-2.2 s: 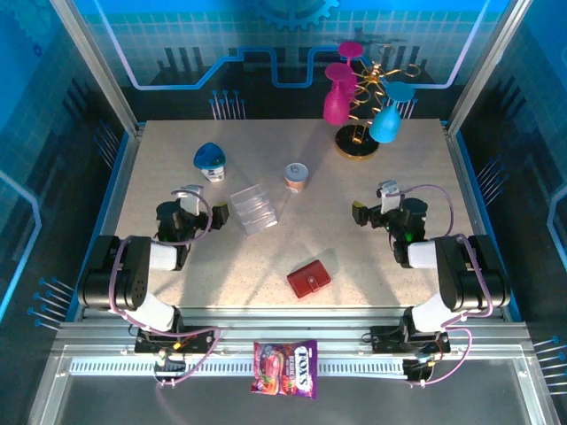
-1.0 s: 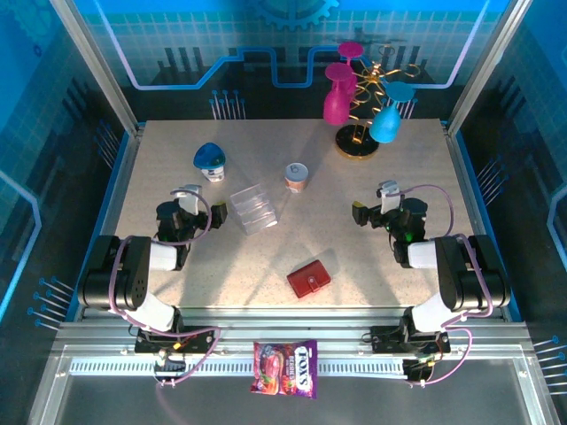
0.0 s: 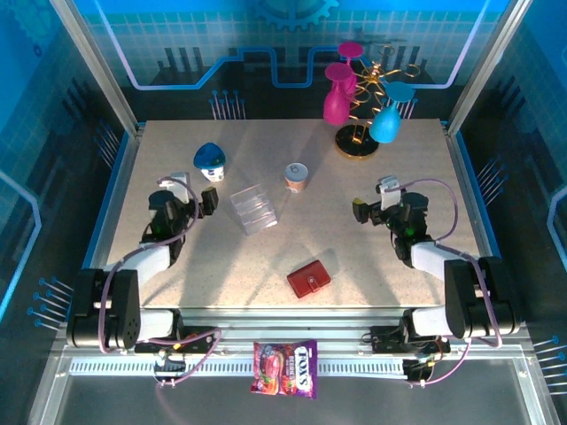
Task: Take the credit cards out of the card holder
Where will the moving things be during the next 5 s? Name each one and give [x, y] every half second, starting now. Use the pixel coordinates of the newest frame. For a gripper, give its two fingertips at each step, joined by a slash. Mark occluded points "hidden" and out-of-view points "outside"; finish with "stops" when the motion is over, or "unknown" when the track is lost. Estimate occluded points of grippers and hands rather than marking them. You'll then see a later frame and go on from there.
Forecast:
clear plastic card stand: [253, 209] [253, 209] [253, 209] [253, 209] [253, 209] [253, 209] [257, 199] [268, 200] [282, 204] [295, 208] [297, 208]
robot's left gripper: [182, 189]/[211, 189] [182, 196]/[208, 187] [206, 220]/[226, 206] [222, 207]/[238, 198] [231, 202]/[239, 197] [232, 204]/[236, 202] [238, 197]/[238, 197] [271, 189]/[271, 189] [281, 195]/[281, 195] [278, 195]/[282, 194] [275, 189]/[283, 188]
robot's right gripper: [357, 199]/[385, 189] [348, 199]/[376, 189] [335, 206]/[363, 200] [332, 213]/[359, 204] [331, 209]/[359, 202] [330, 209]/[358, 203] [332, 208]/[361, 201] [333, 206]/[363, 200] [333, 205]/[363, 199] [334, 205]/[363, 199] [331, 211]/[358, 207]

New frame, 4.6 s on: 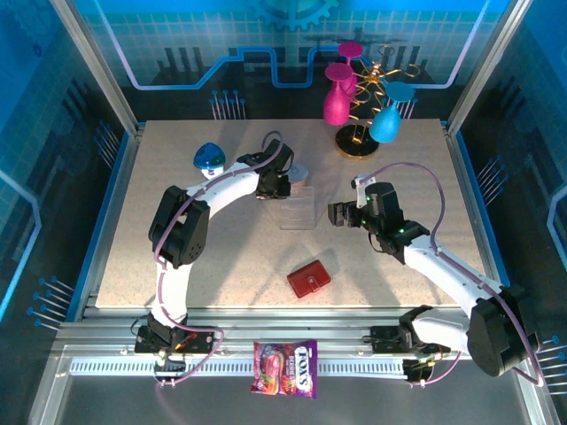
red card holder: [308, 279] [308, 279] [308, 279] [307, 278] [301, 275] [295, 272] [294, 271] [296, 268] [299, 264] stops
robot's left gripper: [277, 195]/[282, 194] [276, 187]/[284, 186] [276, 195]/[284, 195] [271, 194]/[280, 193] [259, 209]/[267, 207] [264, 248]/[270, 245] [273, 261]/[281, 256] [282, 262]/[288, 256] [285, 258]/[291, 251] [275, 252]/[280, 245] [285, 248]/[286, 246]
robot's right gripper: [334, 205]/[363, 199] [330, 215]/[355, 212] [304, 273]/[326, 270] [302, 294]/[328, 293] [287, 272]/[311, 271] [284, 264]/[305, 264] [293, 271]/[312, 272] [293, 267]/[308, 271] [293, 253]/[306, 256] [297, 253]/[311, 255] [303, 253]/[314, 253]

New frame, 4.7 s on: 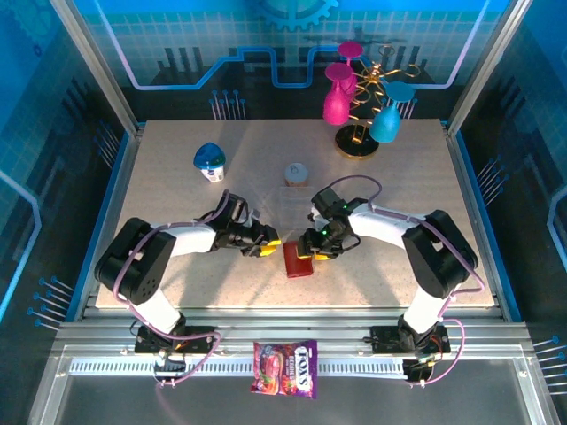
red card holder: [298, 259] [298, 259] [298, 259] [298, 259] [298, 259] [298, 259] [298, 259] [298, 259] [298, 259] [292, 256] [287, 253]
robot's left gripper: [276, 248]/[281, 242] [289, 248]/[290, 248] [288, 252]/[288, 252] [287, 252]/[288, 252] [286, 252]/[286, 252] [284, 253]/[284, 253] [283, 251]/[283, 250] [282, 246]/[283, 246] [281, 247]/[281, 246] [278, 241]/[281, 238] [263, 226]/[266, 222]
robot's right gripper: [301, 256]/[316, 257] [302, 252]/[312, 252] [296, 255]/[305, 254] [297, 258]/[305, 256] [301, 257]/[304, 256] [306, 251]/[307, 251] [311, 249]/[318, 250] [312, 250]/[318, 250] [312, 256]/[317, 256] [312, 251]/[313, 251] [300, 245]/[301, 245]

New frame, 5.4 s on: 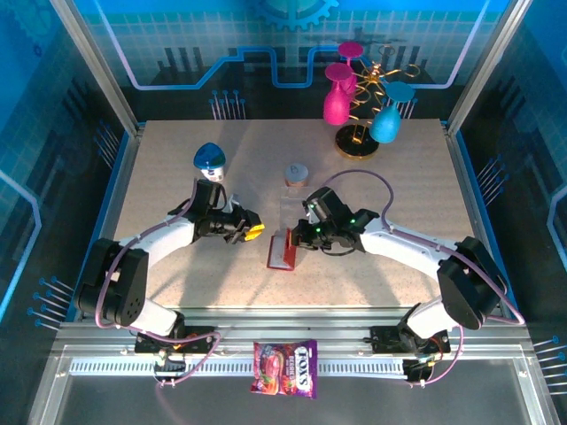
red card holder: [283, 251] [284, 251] [292, 253] [298, 255] stops
pale pink credit card: [281, 251] [283, 251] [286, 253] [289, 254] stops
robot's left gripper: [261, 231]/[264, 226] [280, 240]/[281, 239] [291, 247]/[293, 246] [288, 250]/[289, 249] stops
robot's right gripper: [292, 241]/[293, 241] [304, 242]/[305, 242] [326, 249]/[327, 249] [331, 254]/[332, 254] [334, 256]/[341, 257] [330, 232]/[339, 233] [309, 248]/[316, 250] [315, 254]/[321, 255] [316, 250]/[321, 251] [304, 246]/[308, 248] [299, 251]/[304, 254]

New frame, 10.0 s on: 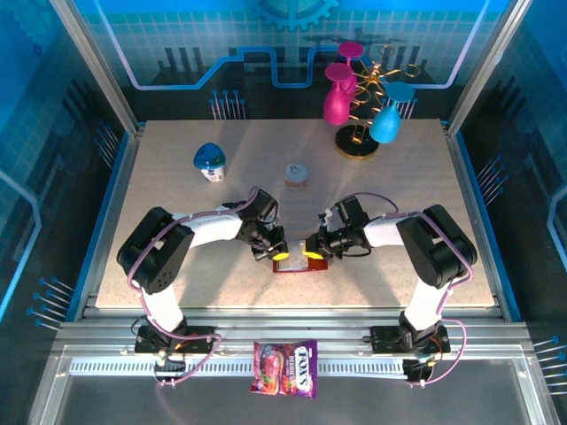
pale pink credit card: [297, 255] [299, 255] [309, 253] [309, 254] [309, 254] [308, 254] [309, 249] [309, 235] [300, 222] [295, 212] [300, 211]
robot's left gripper: [286, 256]/[286, 256] [285, 256]/[286, 256] [285, 256]/[285, 256] [285, 256]/[285, 256] [281, 254]/[283, 253] [277, 247]/[279, 246] [275, 246]/[277, 245] [268, 230]/[271, 228] [259, 222]/[262, 221] [253, 216]/[255, 214] [250, 212]/[252, 210]
robot's right gripper: [303, 252]/[305, 254] [306, 252]/[307, 252] [316, 252]/[317, 252] [319, 254]/[319, 254] [313, 253]/[315, 255] [311, 255]/[313, 257] [314, 255]/[315, 255] [314, 231]/[314, 232] [310, 218]/[310, 217] [298, 210]/[298, 209] [304, 208]/[304, 208]

